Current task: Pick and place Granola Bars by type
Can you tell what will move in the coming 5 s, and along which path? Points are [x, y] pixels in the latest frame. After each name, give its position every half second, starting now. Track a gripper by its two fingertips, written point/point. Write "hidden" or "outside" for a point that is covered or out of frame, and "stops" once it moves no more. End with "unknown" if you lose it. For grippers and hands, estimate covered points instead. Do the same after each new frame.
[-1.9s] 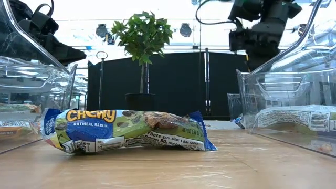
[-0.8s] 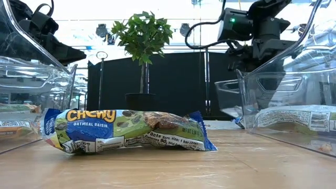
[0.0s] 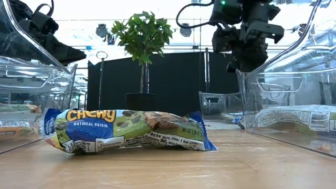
green and blue granola bar: [256, 121] [256, 121] [249, 116] [243, 111] [237, 98] [249, 60] [310, 58] [310, 81] [310, 103] [310, 121] [310, 121]
clear plastic bin: [298, 93] [299, 93] [297, 96] [296, 98] stops
robot's right gripper: [242, 81]/[242, 81] [246, 103]/[242, 106] [253, 112]/[249, 113] [246, 112]/[246, 112] [216, 89]/[216, 89] [227, 29]/[227, 29] [296, 45]/[296, 45] [308, 67]/[305, 70] [255, 19]/[250, 29] [214, 20]/[202, 32] [219, 63]/[205, 74]

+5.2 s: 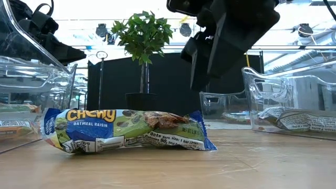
robot's left gripper: [86, 56]/[83, 54] [86, 56]/[83, 54] [86, 56]/[83, 54] [86, 56]/[83, 54] [86, 56]/[83, 54] [86, 52]/[84, 49] [83, 48]/[81, 43] [94, 24]/[89, 18] [106, 41]/[98, 32] [95, 80]/[89, 68] [108, 113]/[93, 84]
robot's right gripper: [219, 57]/[203, 72] [213, 54]/[199, 67] outside [262, 22]/[262, 22] [263, 33]/[263, 33] [258, 44]/[258, 44] [254, 45]/[254, 45] [254, 45]/[254, 45] [253, 47]/[253, 47] stops

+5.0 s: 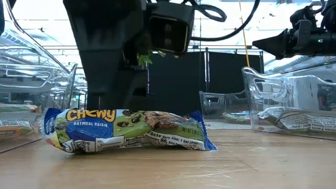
Chewy oatmeal raisin granola bar: [129, 131] [132, 133] [165, 89] hidden hidden [306, 17] [312, 33] [305, 53] [304, 68] [318, 100] [314, 110]
robot's left gripper: [108, 111]/[94, 83] [107, 140]/[96, 120] [143, 118]/[142, 118] outside outside [312, 5]/[312, 3] [308, 23]/[310, 1] [301, 40]/[302, 17] [294, 53]/[297, 30] [305, 54]/[313, 15] [229, 4]/outside

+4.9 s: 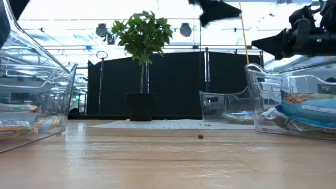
robot's left gripper: [244, 13]/outside [152, 0]/outside [106, 35]/[94, 19] [100, 52]/[90, 39] [99, 51]/[89, 40] [99, 56]/[90, 45] [99, 55]/[89, 44] [98, 61]/[85, 49] [97, 67]/[89, 56] stops
robot's right gripper: [252, 47]/[252, 47] [257, 32]/[257, 32] [259, 27]/[259, 27] [260, 32]/[260, 32] [257, 31]/[257, 31] [258, 35]/[258, 35] [258, 45]/[258, 45] [264, 42]/[264, 42] stops

